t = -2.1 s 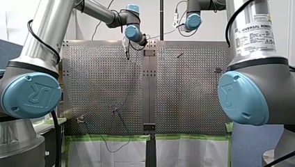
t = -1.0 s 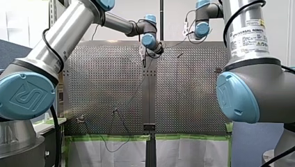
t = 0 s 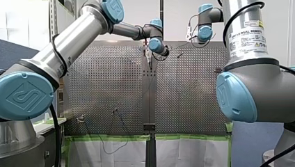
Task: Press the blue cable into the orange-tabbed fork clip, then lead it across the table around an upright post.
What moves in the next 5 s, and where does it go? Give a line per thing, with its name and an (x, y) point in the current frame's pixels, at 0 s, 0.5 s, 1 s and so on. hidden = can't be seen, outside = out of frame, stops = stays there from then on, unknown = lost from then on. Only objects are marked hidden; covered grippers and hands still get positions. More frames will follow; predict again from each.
thin blue cable: (139, 95) (140, 95) (142, 95) (141, 93) (142, 91) (147, 94) (153, 99) stops
robot's left gripper: (167, 52) (166, 61) (166, 62) (165, 62) (166, 64) (166, 66) stops
robot's right gripper: (202, 39) (203, 46) (205, 60) (205, 70) (207, 85) (216, 94) (220, 103) (219, 114) (217, 123) (217, 137) (215, 140)

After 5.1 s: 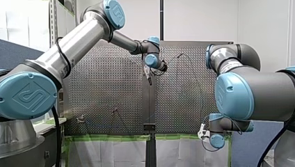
robot's left gripper: (165, 67) (165, 67) (167, 63) (168, 55) (173, 53) (171, 52) (173, 42) (173, 45) (175, 47) (172, 48) (172, 48)
robot's right gripper: (214, 137) (210, 125) stops

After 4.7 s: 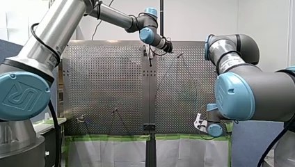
robot's left gripper: (172, 48) (171, 49) (167, 50) (163, 51) (163, 51) (164, 51) (164, 50) (164, 46) (161, 37) (158, 29) (153, 20)

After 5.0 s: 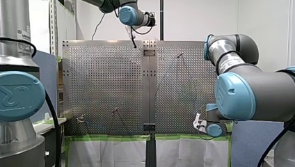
robot's left gripper: (153, 20) (151, 23) (153, 38) (152, 46) (150, 58) (146, 67) (140, 80) (131, 92) (127, 96) stops

